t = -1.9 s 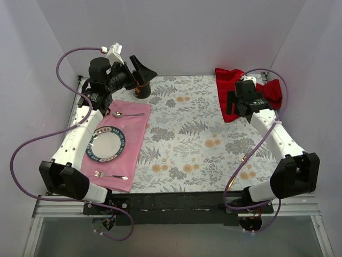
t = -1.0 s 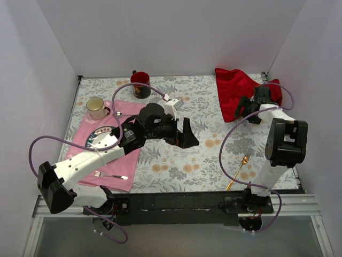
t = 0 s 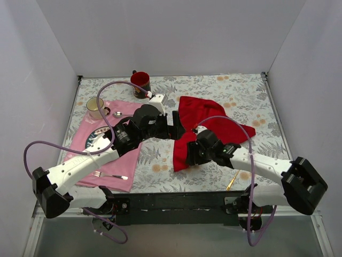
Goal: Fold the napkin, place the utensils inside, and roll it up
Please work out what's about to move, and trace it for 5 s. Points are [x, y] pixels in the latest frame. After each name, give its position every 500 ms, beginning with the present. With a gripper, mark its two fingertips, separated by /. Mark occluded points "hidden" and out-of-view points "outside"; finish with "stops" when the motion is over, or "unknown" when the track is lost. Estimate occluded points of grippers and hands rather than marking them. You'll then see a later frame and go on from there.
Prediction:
red cloth napkin: [206, 130] [203, 136] [203, 136] [203, 136] [203, 134] [204, 133] [204, 133] [207, 76] [209, 102] [200, 128] [197, 132]
robot's left gripper: [168, 127]/[185, 130] [175, 149]/[188, 152] [180, 176]/[194, 184] [184, 172]/[190, 175] [189, 162]/[189, 162] [190, 164]/[190, 164] [189, 163]/[189, 163] [184, 106]/[184, 106] [179, 90]/[179, 90] [159, 129]/[169, 131] [170, 129]/[181, 131]
robot's right gripper: [186, 160]/[196, 158] [213, 115]/[228, 117] [208, 116]/[218, 115] [210, 121]/[216, 120] [216, 114]/[219, 114] [211, 116]/[218, 115] [215, 117]/[215, 117] [219, 64]/[219, 64] [234, 81]/[239, 81] [216, 135]/[228, 135] [208, 140]/[216, 140]

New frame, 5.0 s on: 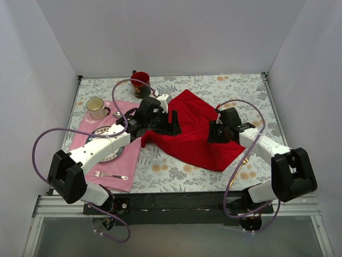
red cloth napkin: [197, 132] [197, 132] [197, 132] [197, 133] [198, 136] [198, 137] [199, 135] [204, 125] [209, 118] [209, 119] [210, 121]
robot's left gripper: [171, 130]/[181, 131] [171, 134]/[182, 135] [170, 134]/[182, 135] [168, 133]/[181, 134] [167, 128]/[181, 128] [177, 130]/[188, 131] [184, 128]/[194, 128] [196, 116]/[207, 116] [180, 115]/[193, 116] [170, 126]/[183, 127] [169, 125]/[183, 125]
robot's right gripper: [207, 141]/[215, 141] [204, 140]/[211, 138] [206, 139]/[210, 138] [206, 134]/[206, 134] [194, 163]/[203, 162] [210, 134]/[219, 134] [220, 135]/[229, 136] [232, 114]/[242, 115] [208, 126]/[218, 125] [204, 141]/[215, 140] [204, 158]/[215, 157]

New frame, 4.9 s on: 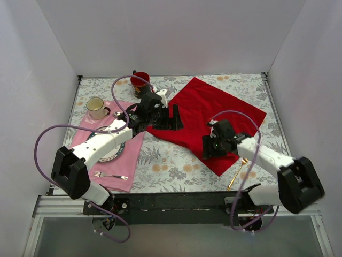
robot's left gripper: [170, 126]/[183, 126] [171, 125]/[184, 125] [170, 130]/[183, 130] [165, 125]/[179, 125] [131, 111]/[149, 106] [113, 107]/[131, 99] [115, 108]/[134, 101] stops
robot's right gripper: [203, 157]/[213, 155] [208, 144]/[220, 143] [221, 137]/[233, 138] [218, 131]/[230, 129] [156, 126]/[163, 123] [145, 130]/[151, 127] [144, 129]/[150, 126] [147, 129]/[153, 126] [147, 130]/[152, 127] [148, 129]/[149, 128] [150, 128]/[150, 128]

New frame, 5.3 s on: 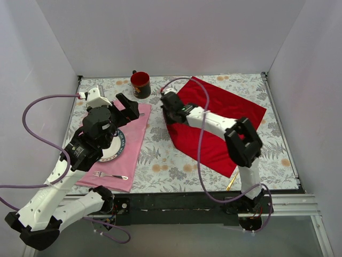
red cloth napkin: [213, 123] [221, 124] [226, 122] [227, 120] [228, 118] stops
robot's left gripper: [118, 109]/[137, 102] [122, 111]/[140, 104] [127, 112]/[145, 106] [128, 112]/[147, 107] stops
robot's right gripper: [170, 119]/[170, 119] [229, 114]/[229, 114] [248, 109]/[248, 109] [244, 107]/[244, 107] [244, 98]/[244, 98] [247, 93]/[247, 93] [254, 99]/[254, 99] [256, 102]/[256, 102] [259, 104]/[259, 104] stops

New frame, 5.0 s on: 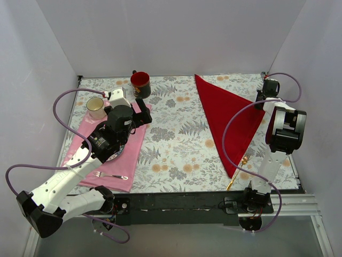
robot's left gripper: [129, 114]/[149, 109] [129, 114]/[148, 109] [129, 114]/[148, 109] [129, 114]/[148, 109] [133, 115]/[153, 111] [185, 115]/[191, 114] [211, 106]/[212, 106] [213, 104]/[214, 103] [207, 103]/[209, 102] [207, 101]/[209, 100] [198, 78]/[203, 77]
robot's right gripper: [261, 107]/[261, 107] [263, 107]/[263, 107] [264, 106]/[264, 106] [264, 107]/[264, 107] [263, 108]/[272, 111] [228, 119]/[235, 120] [224, 141]/[227, 142] [227, 155]/[231, 156] [229, 161]/[232, 163] [230, 170]/[233, 172] [226, 137]/[231, 138]

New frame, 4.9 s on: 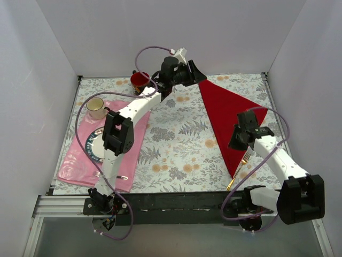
red cloth napkin: [231, 118] [231, 118] [231, 118] [231, 118] [231, 118] [231, 118] [231, 118] [231, 118] [231, 118] [229, 119] [219, 122]
robot's left gripper: [202, 79]/[206, 77] [176, 105]/[182, 103] [173, 114]/[179, 113] [186, 104]/[193, 101] [194, 97]/[198, 95] [200, 95]/[203, 93] [201, 96]/[203, 94] [202, 96]/[204, 95] [204, 97]/[205, 97] [201, 100]/[201, 100] [181, 110]/[181, 110]
robot's right gripper: [228, 145]/[232, 147] [210, 93]/[217, 94] [206, 93]/[213, 92] [214, 105]/[222, 105] [219, 116]/[226, 117] [220, 117]/[227, 118] [221, 116]/[228, 117] [221, 116]/[228, 117] [222, 117]/[229, 118] [222, 117]/[229, 118] [217, 126]/[223, 126]

